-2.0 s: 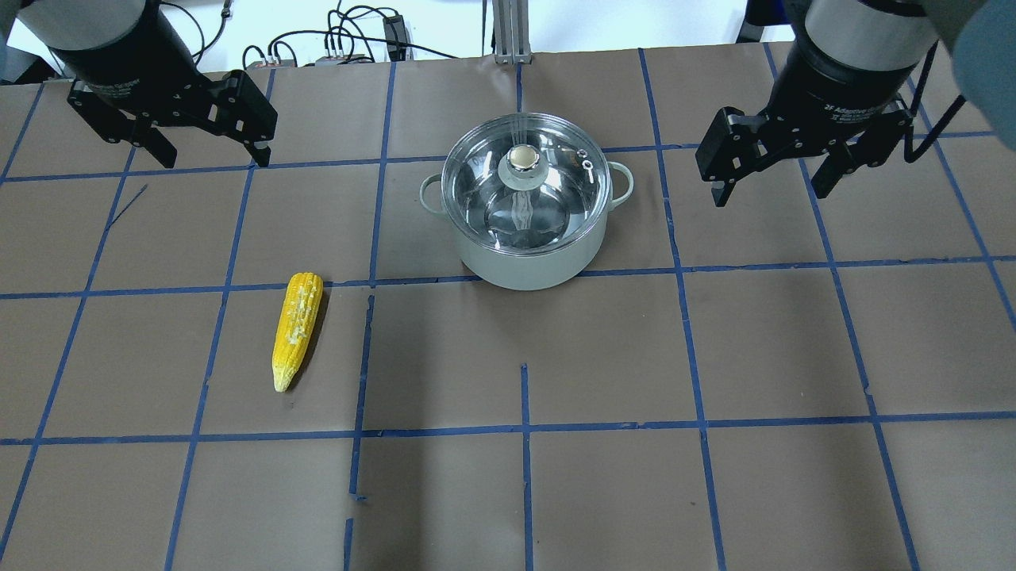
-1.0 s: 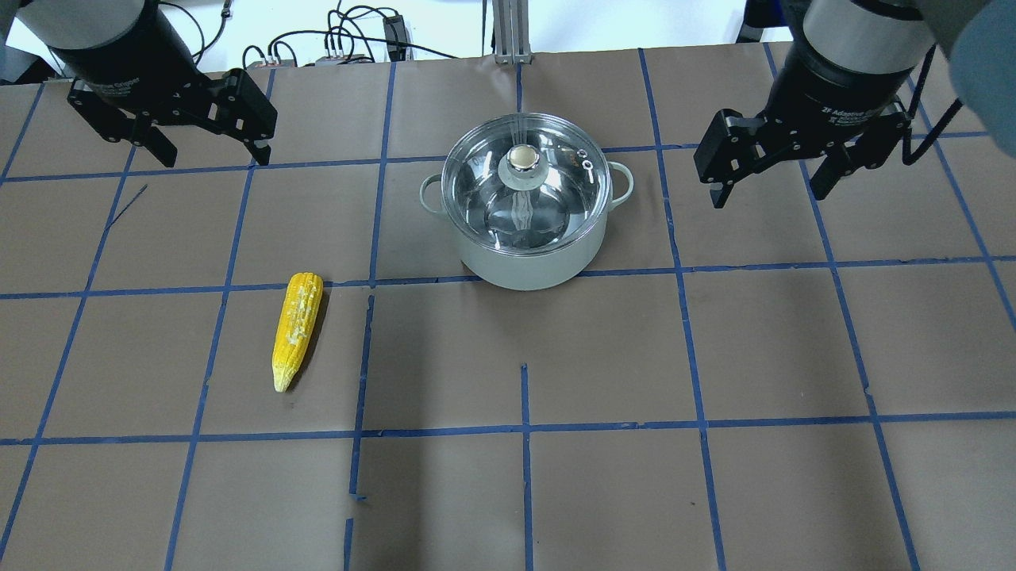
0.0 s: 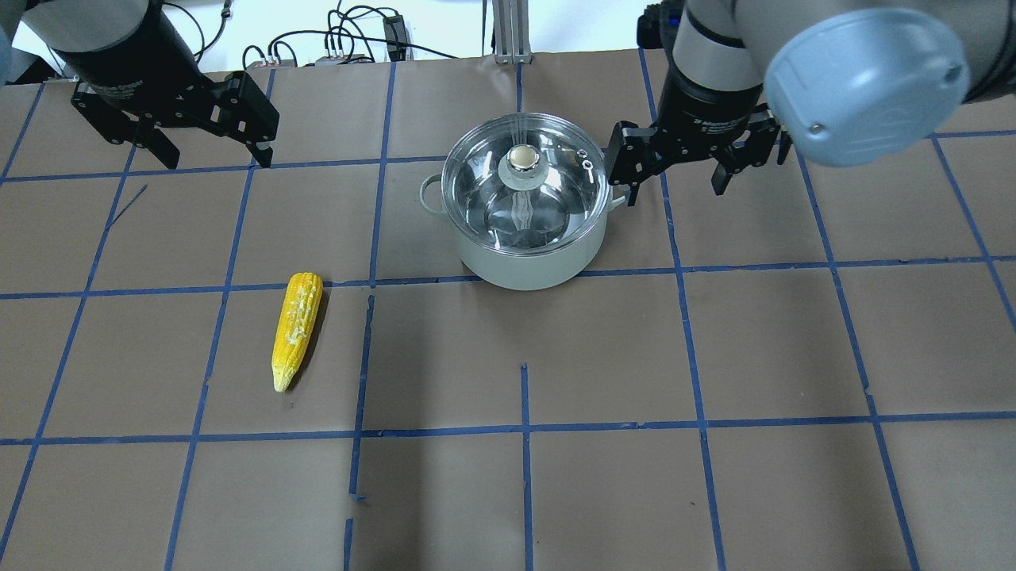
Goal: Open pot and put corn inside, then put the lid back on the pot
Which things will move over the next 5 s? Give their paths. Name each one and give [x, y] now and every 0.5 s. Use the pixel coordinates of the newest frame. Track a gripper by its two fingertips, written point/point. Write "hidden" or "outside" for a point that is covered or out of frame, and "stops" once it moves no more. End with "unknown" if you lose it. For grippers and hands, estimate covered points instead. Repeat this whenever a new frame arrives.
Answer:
robot's right gripper: [629, 202]/[709, 194] [553, 192]/[624, 179] [509, 191]/[573, 176] [494, 191]/[555, 177] [489, 190]/[548, 177] [487, 188]/[544, 175] [490, 187]/[541, 175] [502, 189]/[532, 181] [497, 181]/[543, 170] [491, 169]/[551, 154] [491, 170]/[550, 155]

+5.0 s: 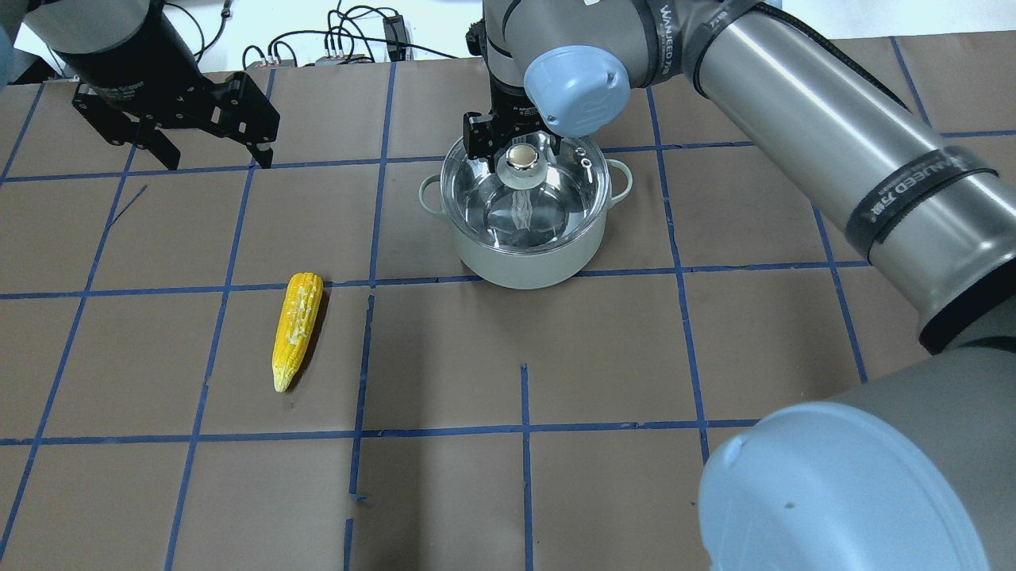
glass pot lid: [525, 181] [525, 181] [529, 179] [553, 142] [684, 79] [774, 66] [795, 59] [803, 44] [796, 41] stops
yellow corn cob: [297, 330] [297, 330] [297, 330] [297, 330] [297, 330] [297, 330] [297, 330] [297, 329] [301, 324] [305, 282] [351, 214]
robot's left gripper: [177, 160]/[264, 159] [177, 160]/[264, 159] [174, 153]/[262, 152] [167, 150]/[255, 149] [181, 179]/[258, 180] [211, 225]/[276, 230] [254, 277]/[310, 284] [271, 299]/[322, 305] [285, 300]/[310, 302] [287, 261]/[313, 261] [335, 184]/[355, 183]
robot's right gripper: [491, 170]/[550, 155] [499, 170]/[541, 159] [509, 168]/[540, 160] [528, 131]/[561, 121] [657, 54]/[698, 43] [759, 31]/[805, 22] [783, 22]/[828, 15] [785, 10]/[828, 5] [779, 10]/[821, 5] [774, 13]/[816, 9] [772, 12]/[813, 8]

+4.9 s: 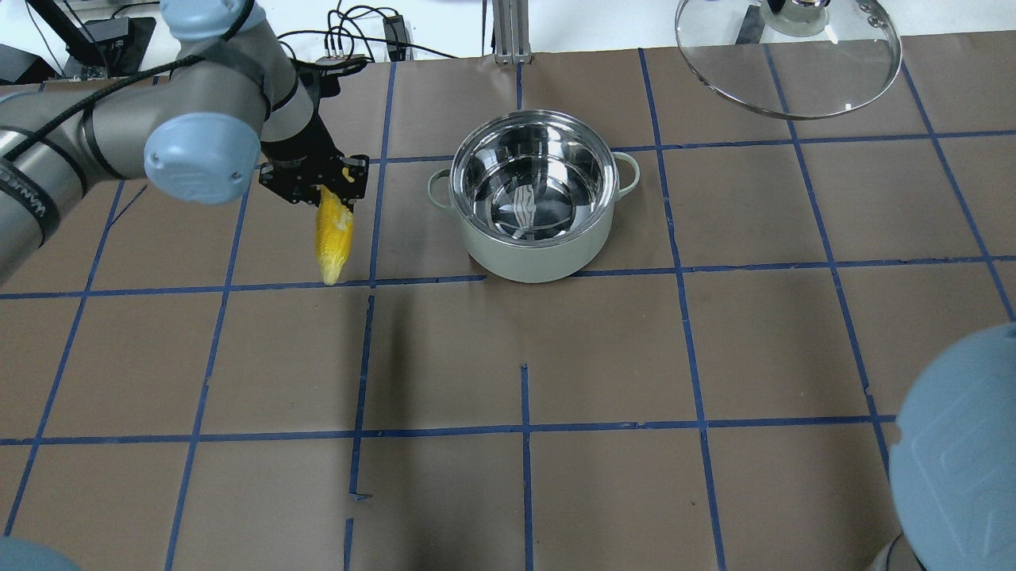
glass pot lid: [789, 41] [788, 41] [784, 46] [779, 46] [775, 49] [715, 63] [649, 83] [581, 120] [547, 143] [529, 157] [528, 165]
yellow corn cob: [335, 225] [407, 176] [483, 154] [510, 166] [522, 191] stops
robot's left gripper: [320, 203]/[340, 202] [393, 147]/[413, 146] [465, 125]/[482, 124] [492, 134]/[508, 133] [485, 141]/[531, 140] [444, 118]/[505, 116] [307, 135]/[379, 129] [242, 185]/[322, 183] [227, 166]/[310, 166] stops
robot's right gripper: [772, 12]/[814, 8] [771, 13]/[812, 9] [769, 18]/[809, 14] [763, 20]/[804, 15] [756, 21]/[796, 16] [700, 38]/[739, 31] [629, 62]/[666, 56] [559, 102]/[594, 96] [519, 128]/[552, 123] [506, 138]/[540, 133] [507, 142]/[540, 138]

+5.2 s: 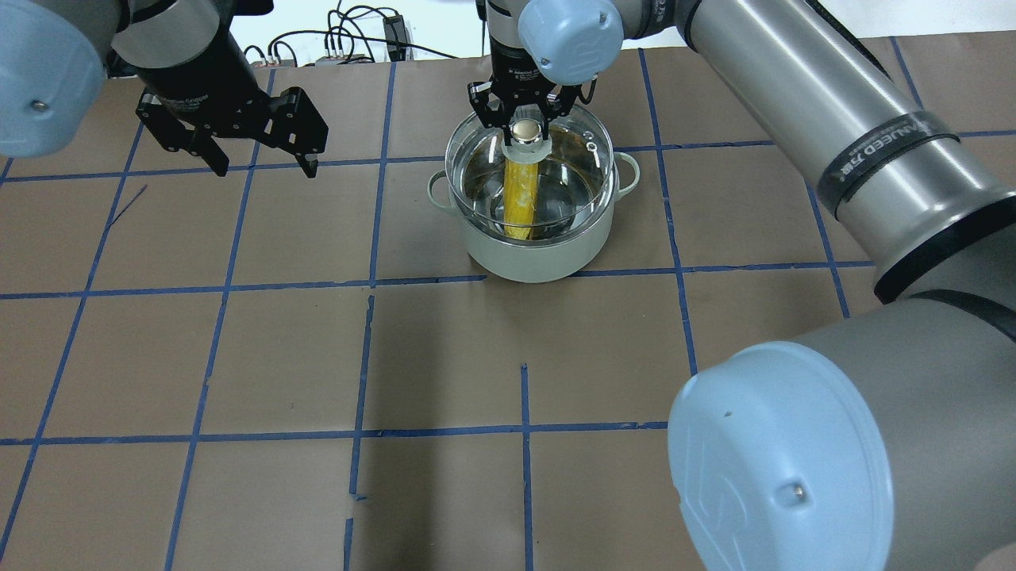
robot's right gripper: [508, 144]/[541, 140] [510, 148]/[543, 144] [512, 152]/[544, 148] [511, 151]/[544, 147] [510, 152]/[544, 147] [511, 155]/[544, 150] [512, 157]/[545, 153] [512, 157]/[545, 153] [505, 149]/[545, 145] [523, 118]/[583, 112] [619, 56]/[689, 46]

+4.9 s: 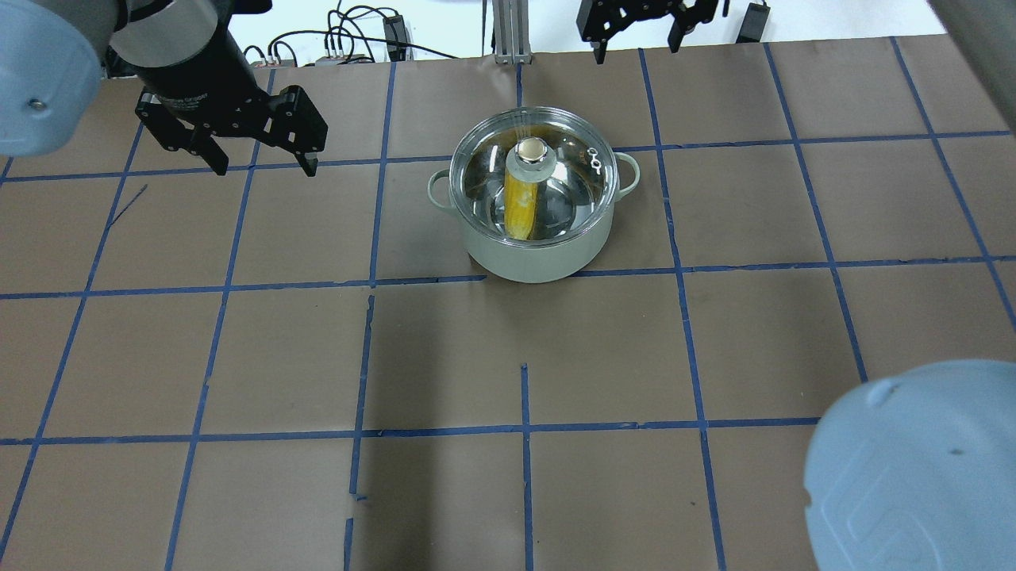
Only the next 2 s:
robot's left gripper: [225, 165]/[308, 166] [224, 164]/[307, 165] [205, 155]/[289, 154] stops
robot's right gripper: [600, 63]/[668, 55] [669, 91]/[748, 82] [714, 180]/[801, 170] [728, 201]/[817, 190] [735, 199]/[825, 187]

